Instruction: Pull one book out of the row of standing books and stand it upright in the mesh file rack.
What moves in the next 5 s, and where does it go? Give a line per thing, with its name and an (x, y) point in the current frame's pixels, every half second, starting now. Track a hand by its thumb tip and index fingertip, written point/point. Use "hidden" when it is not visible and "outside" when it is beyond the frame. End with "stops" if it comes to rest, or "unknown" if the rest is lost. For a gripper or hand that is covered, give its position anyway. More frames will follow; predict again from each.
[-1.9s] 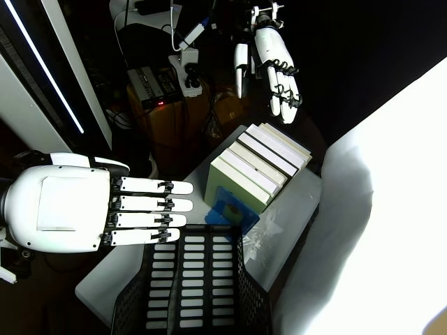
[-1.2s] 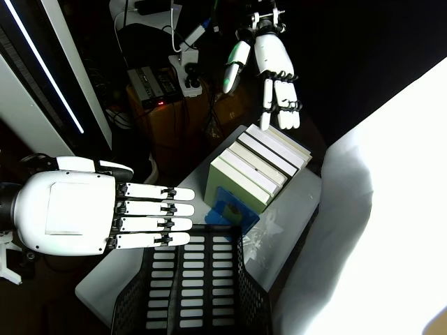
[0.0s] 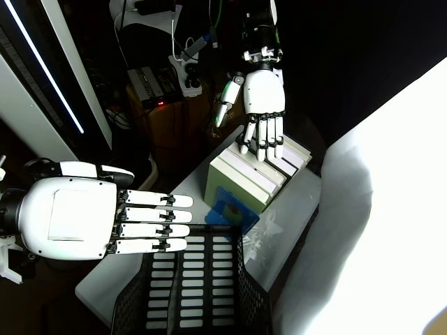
beige hardcover book: (249, 172) (244, 170) (236, 164) (229, 159) (224, 157) (219, 156) (222, 156) (223, 156) stops
black hardcover book: (260, 165) (259, 165) (259, 164) (257, 163) (253, 160) (248, 157) (251, 158) (251, 158) (252, 159) (257, 163) (260, 165)
left robot hand: (133, 176)/(191, 202) (133, 175)/(191, 203) (131, 177)/(189, 206) (131, 179)/(188, 207) (130, 179)/(187, 209) (131, 179)/(187, 209) (130, 180)/(186, 210) (129, 181)/(185, 211) (129, 181)/(184, 213) (128, 183)/(182, 215) (127, 184)/(182, 216)
right robot hand: (217, 126)/(243, 152) (206, 120)/(235, 149) (193, 108)/(221, 141) (181, 98)/(207, 131) (173, 91)/(198, 125) (170, 88)/(191, 123) (188, 82)/(209, 117) (202, 83)/(223, 114) (201, 91)/(222, 121) (205, 101)/(229, 130) (210, 105)/(236, 135)

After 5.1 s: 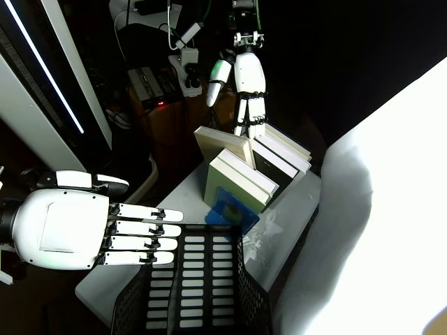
left robot hand: (127, 184)/(182, 216) (125, 173)/(183, 191) (166, 150)/(207, 142) (199, 141)/(231, 125) (206, 126)/(238, 110) (208, 118)/(241, 101) (204, 117)/(239, 100) (200, 119)/(236, 101) (198, 126)/(233, 110) (199, 137)/(231, 126) (200, 143)/(229, 135)
right robot hand: (210, 105)/(237, 135) (226, 78)/(258, 109) (259, 68)/(304, 85) (270, 65)/(311, 77) (275, 59)/(315, 70) (276, 56)/(302, 63) (277, 56)/(306, 63) (278, 56)/(313, 65) (278, 56)/(316, 62) stops

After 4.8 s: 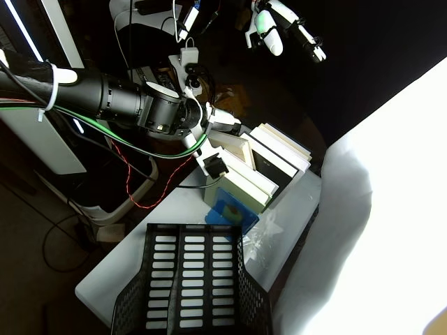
beige hardcover book: (226, 157) (226, 159) (225, 160) (226, 158) (227, 150) (228, 140) (232, 130) (234, 130) (235, 147) (236, 164) (231, 182)
left robot hand: (200, 141)/(229, 133) (200, 146)/(228, 139) (201, 148)/(225, 140) (202, 146)/(224, 138) (202, 136)/(227, 130) (199, 126)/(228, 117) (204, 120)/(237, 107) (206, 124)/(242, 105) (205, 139)/(242, 114) (204, 155)/(242, 123) (200, 171)/(239, 143)
right robot hand: (278, 54)/(316, 61) (277, 56)/(315, 62) (277, 54)/(313, 63) (277, 53)/(315, 59) (278, 52)/(316, 58) (279, 52)/(316, 63) (281, 52)/(321, 60) (284, 54)/(325, 59) (289, 58)/(325, 62) (294, 63)/(325, 65) (292, 63)/(324, 67)

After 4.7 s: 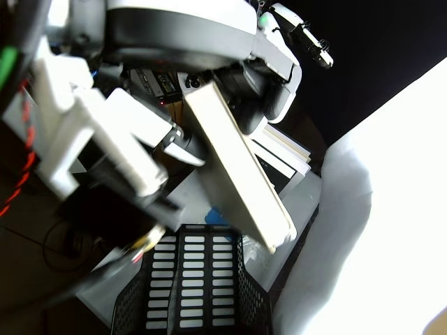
beige hardcover book: (236, 171) (228, 189) (221, 207) (213, 225) (201, 244) (200, 272) (205, 278) (185, 270) (184, 276) (182, 277) (180, 277)
left robot hand: (203, 161)/(242, 127) (198, 177)/(237, 153) (193, 193)/(233, 180) (189, 209)/(228, 206) (185, 215)/(221, 222) (177, 248)/(217, 244) (185, 266)/(222, 265) (172, 248)/(206, 256) (172, 254)/(205, 263) (170, 255)/(203, 264) (167, 255)/(200, 264)
right robot hand: (295, 64)/(325, 66) (290, 62)/(324, 67) (284, 60)/(323, 69) (279, 58)/(322, 70) stops

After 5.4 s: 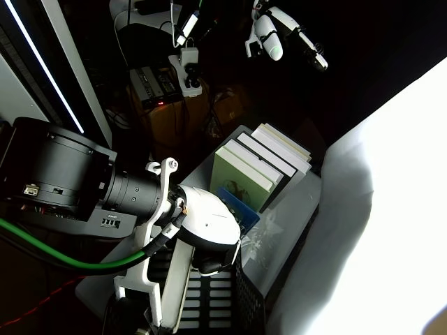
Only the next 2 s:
beige hardcover book: (179, 277) (193, 271) (207, 265) (221, 258) (221, 258)
left robot hand: (165, 255)/(198, 264) (173, 240)/(216, 240) (182, 225)/(235, 217) (190, 209)/(254, 193) (181, 150)/(256, 170)

